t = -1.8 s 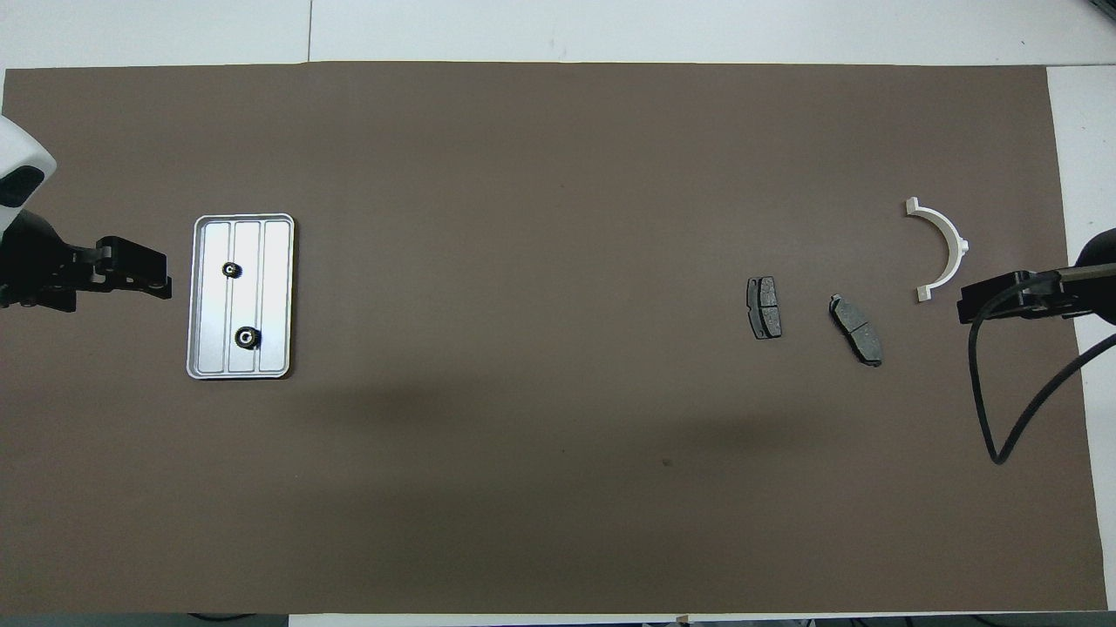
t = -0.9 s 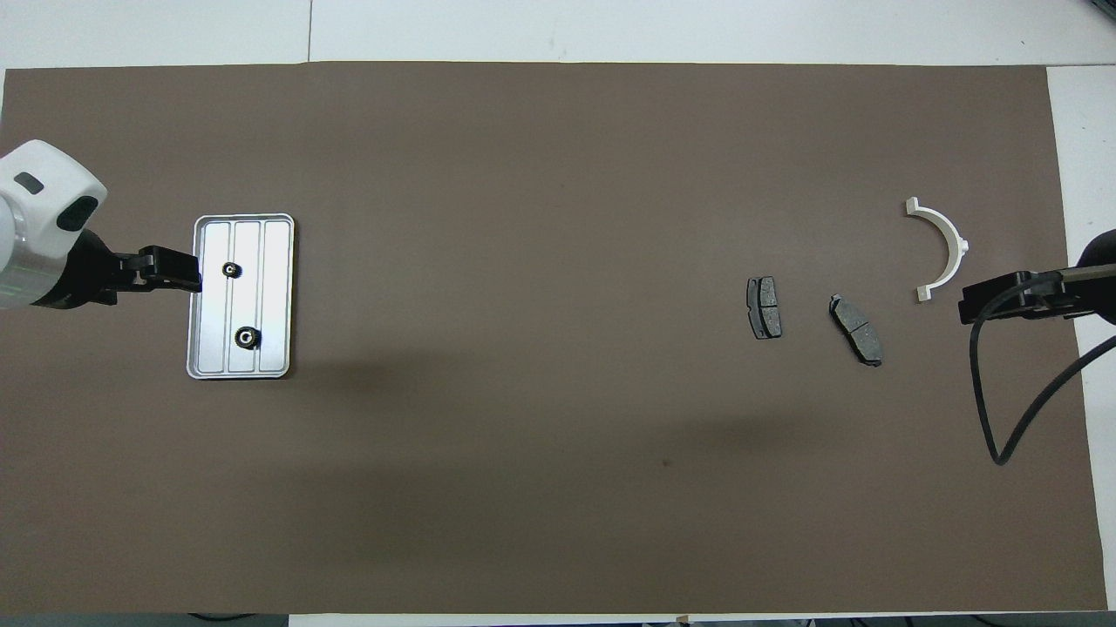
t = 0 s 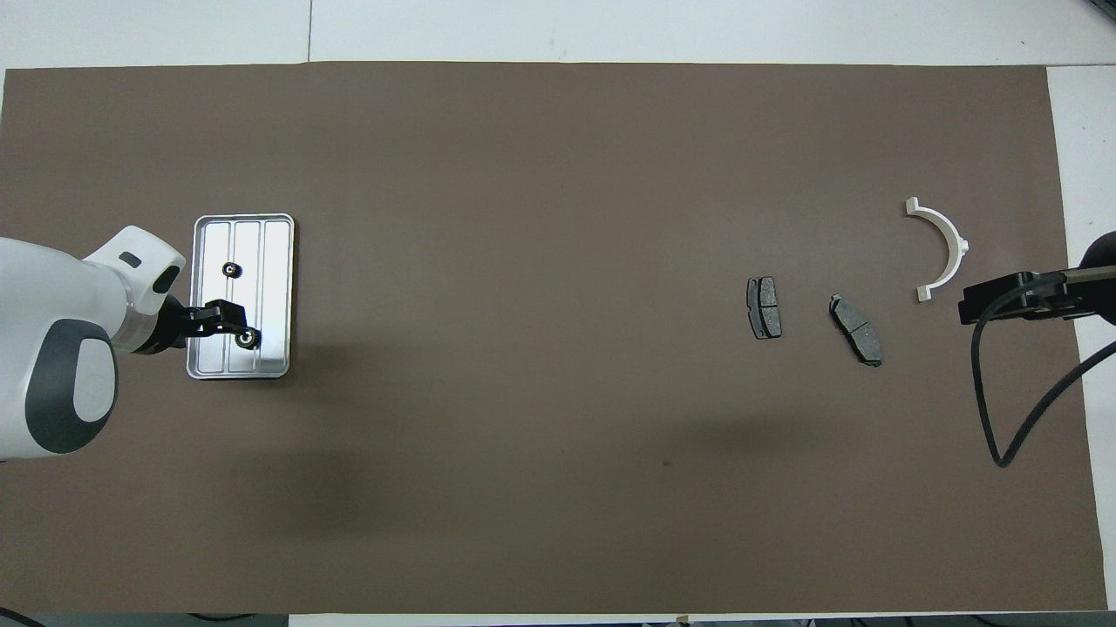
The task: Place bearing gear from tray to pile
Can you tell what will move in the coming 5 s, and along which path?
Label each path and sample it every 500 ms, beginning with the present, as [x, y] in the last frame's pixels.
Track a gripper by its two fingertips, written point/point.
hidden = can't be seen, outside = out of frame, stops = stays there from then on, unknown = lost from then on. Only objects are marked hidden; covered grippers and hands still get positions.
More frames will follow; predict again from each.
larger black bearing gear: [248, 338] [248, 338] [248, 338] [248, 338] [248, 337] [319, 309] hidden hidden hidden hidden hidden
robot's left gripper: [237, 324]/[181, 337] [259, 330]/[214, 340] [266, 333]/[221, 340] [266, 333]/[227, 340] [259, 333]/[237, 337] [298, 299]/[274, 305] [466, 295]/[443, 306] [569, 291]/[549, 303] [578, 303]/[558, 314] [576, 305]/[557, 316] [582, 300]/[551, 320]
robot's right gripper: [1064, 307]/[968, 312] [1064, 303]/[968, 308] [1074, 302]/[977, 305] [1079, 303]/[984, 305] [1076, 303]/[981, 306] [1076, 302]/[982, 307] [1078, 302]/[984, 307] [1083, 301]/[988, 307] [1082, 301]/[988, 307] [1082, 301]/[988, 307] [1093, 304]/[999, 308]

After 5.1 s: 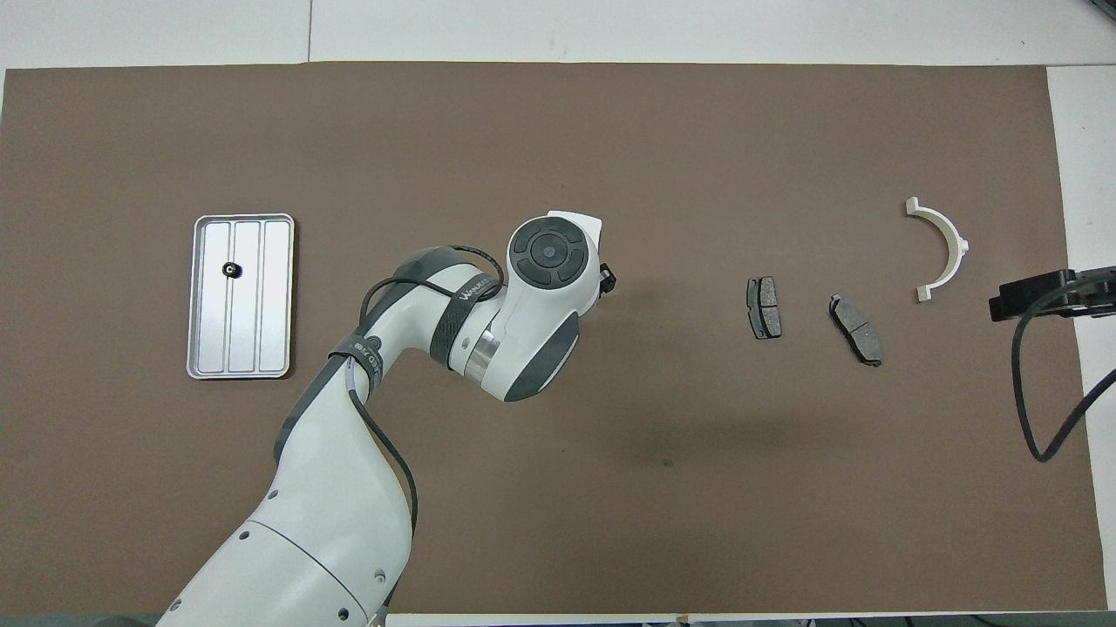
robot's left gripper: [586, 296]/[546, 323] [557, 271]/[505, 307] [418, 246]/[354, 269] [273, 235]/[206, 244] [217, 232]/[163, 236] [239, 253]/[192, 256] [242, 263]/[202, 266] [244, 264]/[206, 267] [246, 265]/[208, 268] [241, 267]/[217, 269] [232, 258]/[216, 259]
robot's right gripper: [1092, 305]/[998, 309] [1077, 311]/[986, 315] [1073, 294]/[981, 298] [1018, 258]/[932, 264] [815, 257]/[735, 255] [683, 294]/[609, 294] [620, 314]/[555, 306] [615, 323]/[555, 313] [612, 325]/[554, 314] [607, 319]/[549, 308] [594, 323]/[538, 314]

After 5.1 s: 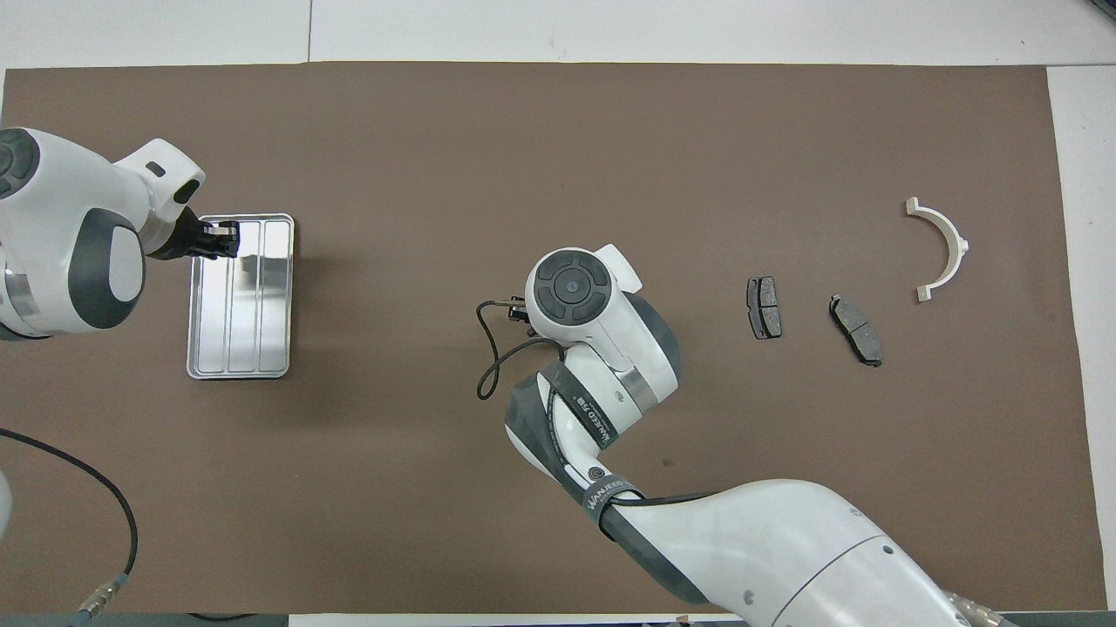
robot's left gripper: [228, 248]/[212, 250] [276, 214]/[260, 218] [349, 221]/[333, 226] [377, 228]/[361, 234] [470, 250]/[455, 257] [517, 289]/[503, 296] [534, 308]/[521, 315] [532, 311]/[518, 318] [534, 310]/[516, 320] [540, 289]/[486, 319] [441, 233]/[385, 276]
robot's right gripper: [591, 325]/[538, 316] [581, 321]/[547, 315] [574, 317]/[555, 314] [660, 275]/[641, 276] [738, 227]/[717, 231] [804, 205]/[784, 211] [846, 197]/[826, 203] [869, 205]/[850, 212] [856, 226]/[838, 232] [859, 241]/[841, 247] [874, 235]/[829, 249]

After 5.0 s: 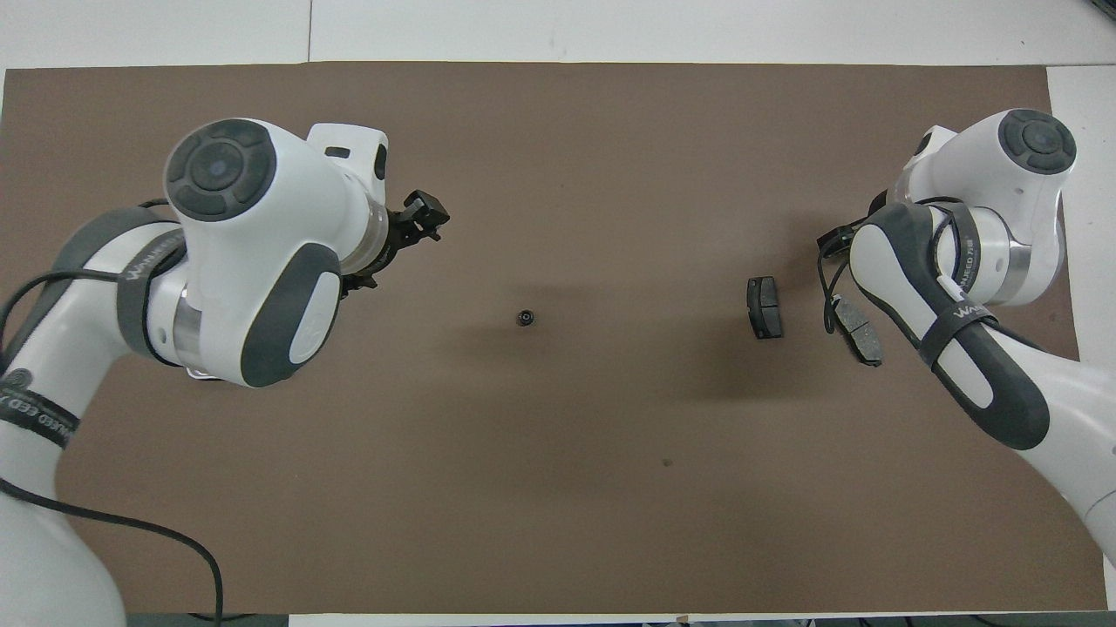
robot's left gripper: [431, 232]/[374, 275] [267, 249]/[193, 287] [194, 310]/[107, 342] [146, 342]/[55, 363] [120, 340]/[27, 358] [114, 321]/[20, 340] [121, 317]/[28, 334] [140, 294]/[50, 310] stops
robot's right gripper: [876, 233]/[827, 248] [876, 191]/[813, 207] [862, 179]/[786, 194] [686, 233]/[609, 243] [580, 280]/[507, 287] [560, 295]/[494, 303] [563, 309]/[500, 316] [558, 316]/[497, 324] [556, 319]/[497, 326] stops

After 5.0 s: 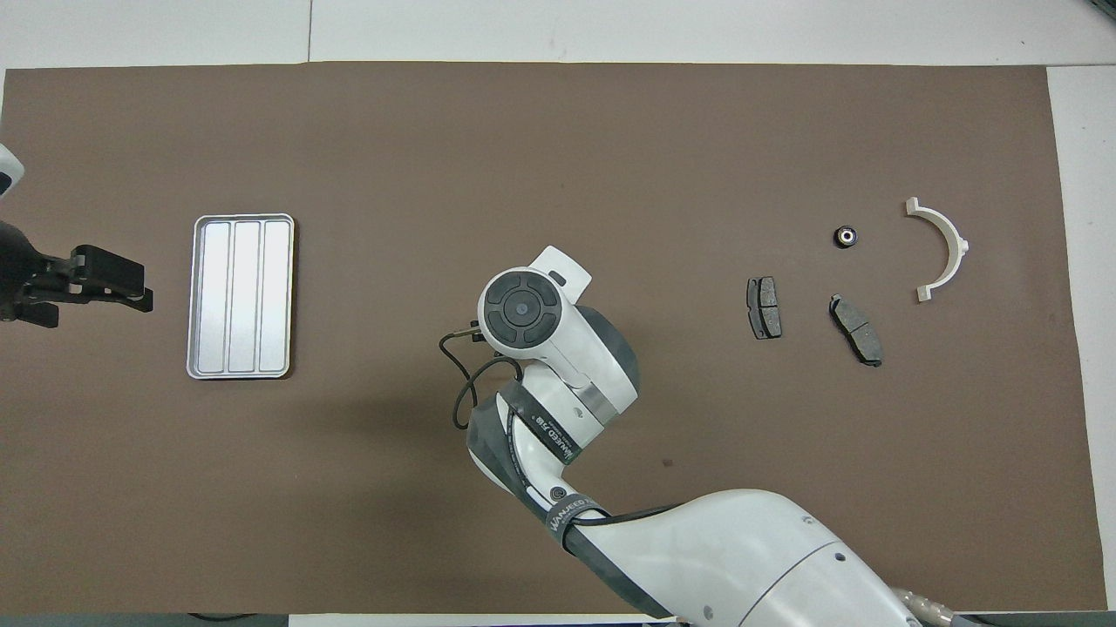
robot's right gripper: [552, 323]/[506, 329] [535, 323]/[521, 325] [554, 302]/[541, 304] [678, 216]/[664, 219] [832, 188]/[820, 193] [824, 221]/[812, 226] [817, 239]/[806, 244] [813, 248]/[802, 253] [820, 244]/[796, 254] [861, 202]/[802, 225] [922, 190]/[852, 210]

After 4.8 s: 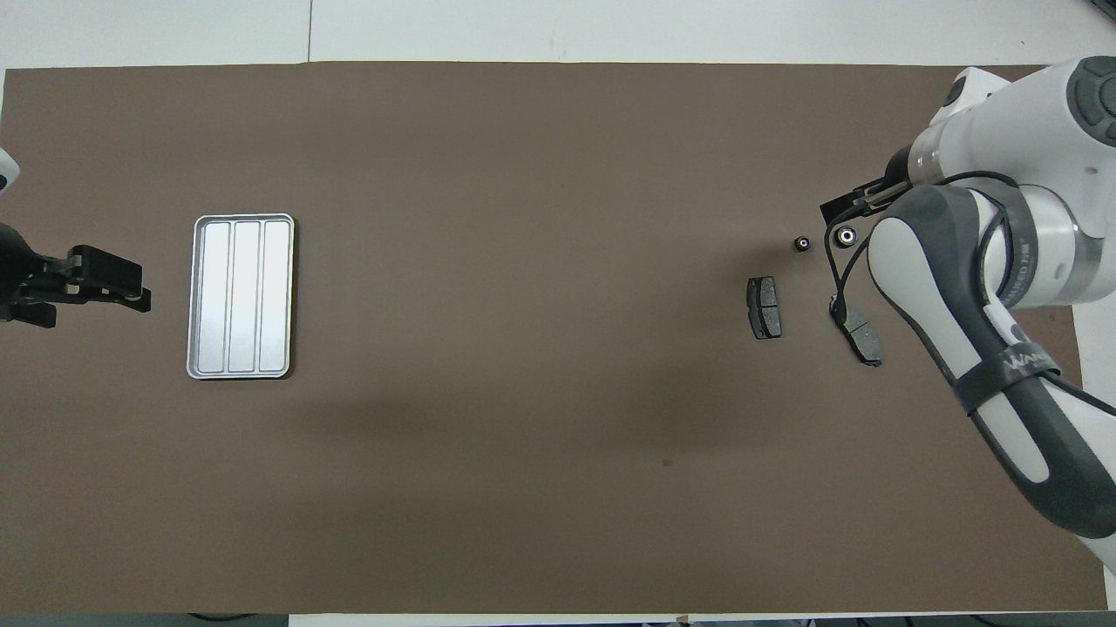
robot's right gripper: [897, 188]/[832, 212] [944, 208]/[867, 218] [962, 231]/[880, 233] [986, 248]/[901, 247] [997, 253]/[911, 248] [1005, 255]/[920, 249] [1024, 253]/[933, 248] [1052, 252]/[956, 250] [1054, 252]/[959, 260] stops

